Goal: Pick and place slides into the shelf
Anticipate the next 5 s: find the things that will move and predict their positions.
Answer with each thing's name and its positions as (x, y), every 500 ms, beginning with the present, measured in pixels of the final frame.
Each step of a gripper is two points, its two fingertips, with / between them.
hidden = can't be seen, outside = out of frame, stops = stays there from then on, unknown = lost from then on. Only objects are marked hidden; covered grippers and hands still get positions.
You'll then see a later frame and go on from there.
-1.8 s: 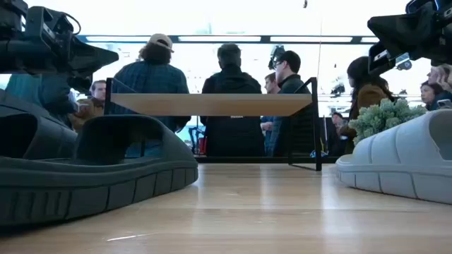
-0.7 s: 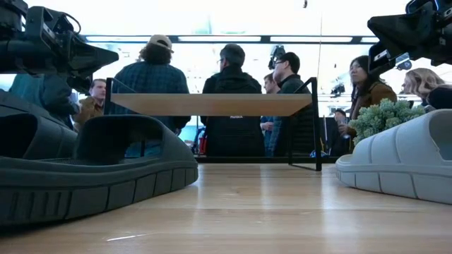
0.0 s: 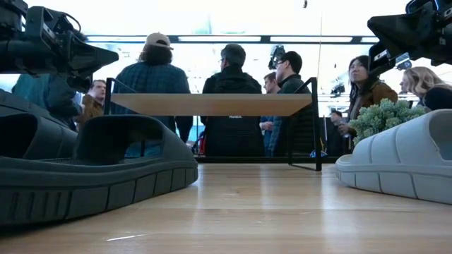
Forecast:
black slide sandal: (27, 119) (27, 119) (27, 119) (27, 119) (27, 119) (27, 119) (27, 119) (27, 119) (27, 119) (27, 119) (29, 110)
robot's left gripper: (117, 64)/(117, 64) (117, 65)/(117, 65) (113, 25)/(113, 25) outside (136, 5)/(136, 5) (124, 42)/(124, 42) (94, 62)/(94, 62) outside outside outside outside
robot's right gripper: (369, 23)/(369, 23) outside (352, 24)/(352, 24) (354, 22)/(354, 22) (354, 14)/(352, 19) (342, 24)/(342, 34) (354, 28)/(356, 37) (352, 34)/(355, 42) (352, 36)/(356, 43) (354, 39)/(357, 46) (355, 41)/(358, 48)

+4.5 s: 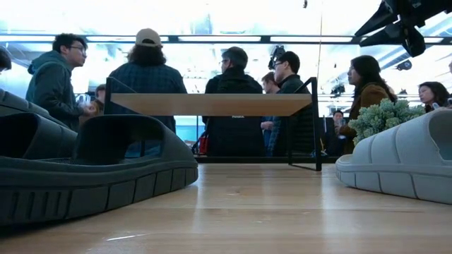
black slide sandal: (27, 119) (29, 110) (32, 101) (34, 92) (63, 49) (114, 47) (182, 71) (201, 83) stops
robot's left gripper: outside outside outside (1, 84)/(1, 84) (29, 44)/(29, 44) (129, 26)/(129, 26) (191, 68)/(191, 68) (204, 77)/(205, 80) (188, 43)/(190, 46) (170, 46)/(175, 42) (149, 59)/(151, 54)
robot's right gripper: (354, 39)/(357, 46) (355, 41)/(358, 48) (355, 41)/(358, 49) (357, 45)/(361, 53) (357, 45)/(361, 52) (357, 38)/(361, 45) (357, 40)/(361, 47) (355, 43)/(359, 50) (336, 40)/(338, 47) (276, 34)/(280, 36) (225, 47)/(232, 46)

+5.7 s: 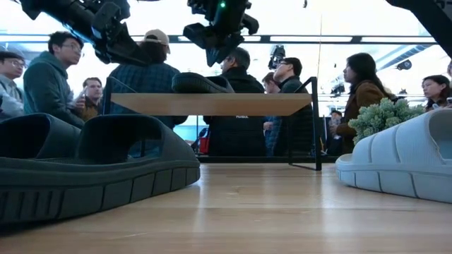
black slide sandal: (203, 85) (203, 85) (205, 85) (206, 86) (220, 85) (263, 75) (290, 76) (301, 82) (306, 83) stops
wooden shelf with black metal frame: (213, 111) (213, 111) (213, 111) (213, 111) (222, 111) (222, 111) (225, 111) (232, 111) (236, 111) stops
robot's left gripper: (149, 64)/(150, 60) (151, 71)/(151, 67) (150, 70)/(151, 67) (151, 74)/(152, 71) (151, 74)/(152, 71) (152, 73)/(154, 70) (153, 71)/(155, 69) (159, 54)/(162, 50) (166, 63)/(169, 59) (168, 59)/(171, 54) (166, 57)/(169, 53)
robot's right gripper: (211, 65)/(218, 62) (216, 79)/(225, 73) (219, 90)/(227, 85) (220, 92)/(225, 87) (237, 88)/(238, 88) (279, 62)/(279, 62) (288, 81)/(288, 81) (300, 86)/(300, 86) (300, 89)/(299, 85) (298, 84)/(297, 78) (304, 76)/(303, 72)

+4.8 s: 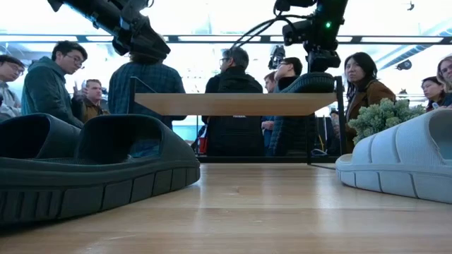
robot's left gripper: (166, 55)/(169, 51) (166, 56)/(169, 52) (141, 45)/(144, 40) (87, 55)/(84, 50) (79, 58)/(74, 54) (63, 69)/(55, 64) outside outside outside outside outside
robot's right gripper: (309, 84)/(308, 78) (307, 57)/(307, 54) (248, 48)/(249, 50) (233, 43)/(233, 45) (218, 25)/(222, 30) (219, 28)/(225, 33) (238, 17)/(242, 18) outside outside outside outside

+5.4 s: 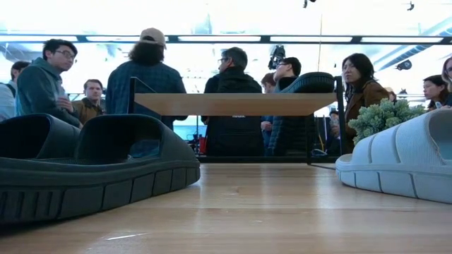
black slide sandal: hidden hidden hidden (8, 86) (79, 45) (155, 39) (176, 71) (178, 83) stops
robot's left gripper: outside outside outside outside (67, 6)/(67, 6) (165, 29)/(165, 29) (182, 74)/(182, 74) (188, 80)/(190, 88) (186, 64)/(188, 71) (150, 40)/(155, 34) (113, 56)/(117, 51)
robot's right gripper: (312, 4)/(311, 3) (321, 10)/(321, 10) (318, 11)/(318, 11) (317, 8)/(317, 8) (313, 4)/(314, 5) outside outside/(304, 1) (303, 3)/(306, 4) (306, 4)/(309, 6) (267, 13)/(269, 15) (194, 49)/(200, 49)

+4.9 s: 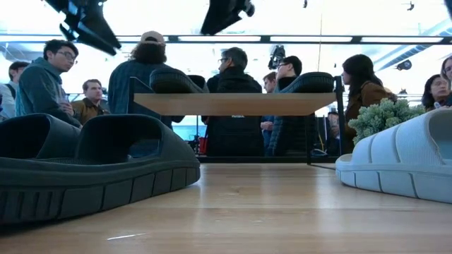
black slide sandal: (179, 83) (179, 83) (180, 82) (190, 79) (214, 69) (214, 66) (214, 63) (225, 68) (244, 78) (256, 83) (262, 84)
robot's left gripper: (116, 52)/(121, 47) (107, 50)/(110, 44) (101, 47)/(104, 41) (100, 49)/(103, 43) (104, 45)/(108, 39) (106, 47)/(110, 41) (106, 45)/(110, 39) (108, 48)/(113, 43) (119, 49)/(125, 45) (134, 47)/(139, 42) (154, 50)/(159, 45)
robot's right gripper: (202, 37)/(208, 37) (182, 72)/(188, 69) (190, 83)/(194, 79) (199, 84)/(199, 84) (230, 65)/(230, 65) (209, 61)/(209, 61) (210, 70)/(210, 70) (246, 77)/(246, 77) (250, 87)/(250, 87) (254, 80)/(254, 79) (263, 91)/(263, 90)

